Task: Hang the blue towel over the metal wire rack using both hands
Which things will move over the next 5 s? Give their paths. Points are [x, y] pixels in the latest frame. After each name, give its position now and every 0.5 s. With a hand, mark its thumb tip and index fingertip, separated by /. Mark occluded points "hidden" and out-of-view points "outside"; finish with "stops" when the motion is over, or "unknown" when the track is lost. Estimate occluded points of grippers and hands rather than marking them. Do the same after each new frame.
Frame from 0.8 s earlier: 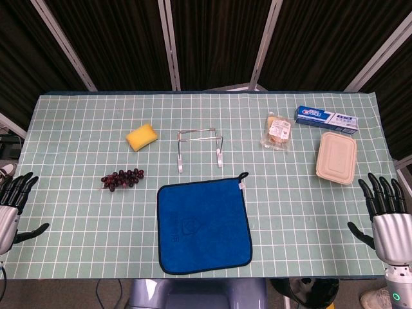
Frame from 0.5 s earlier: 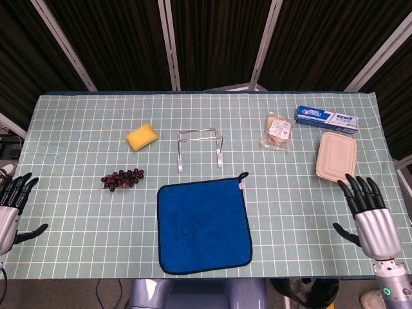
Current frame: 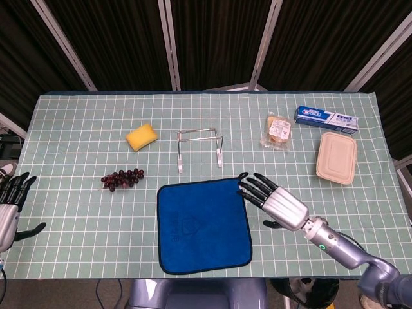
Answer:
left robot hand: [46, 223]/[36, 176] [47, 224]/[37, 177] [47, 224]/[38, 177] [47, 225]/[37, 178] [48, 225]/[39, 178] [85, 230]/[91, 196] [121, 234]/[136, 210] [149, 237]/[164, 216] [162, 236]/[177, 216] [167, 233]/[180, 214] [171, 231]/[182, 215]
right robot hand: [263, 222]/[238, 191] [247, 219]/[230, 204] [237, 218]/[224, 212] [234, 220]/[221, 213] [229, 220]/[225, 217] [229, 219]/[226, 216] [228, 218]/[225, 215] stops

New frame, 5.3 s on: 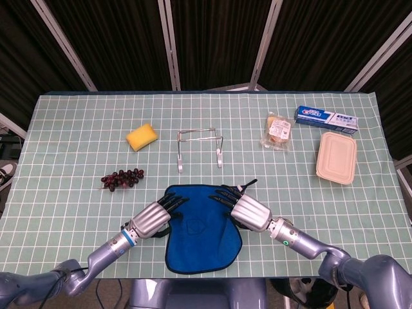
blue towel: [203, 228] [206, 227] [208, 220] [206, 193] [200, 162] [202, 146] [206, 144] [208, 148] [207, 149] [203, 148] [201, 144]
left robot hand: [173, 228]/[182, 216] [175, 226]/[182, 218] [173, 216]/[178, 210] [164, 184]/[169, 179] [159, 149]/[164, 144] [156, 133]/[161, 128] [159, 134]/[164, 129] [163, 138]/[167, 133] [162, 139]/[166, 135] [160, 143]/[163, 131] [153, 154]/[154, 112]
right robot hand: [229, 217]/[225, 214] [232, 216]/[229, 214] [238, 208]/[233, 204] [244, 175]/[238, 170] [241, 141]/[236, 137] [248, 121]/[243, 115] [252, 117]/[247, 111] [253, 120]/[248, 115] [251, 122]/[247, 117] [248, 125]/[243, 114] [248, 133]/[243, 100]

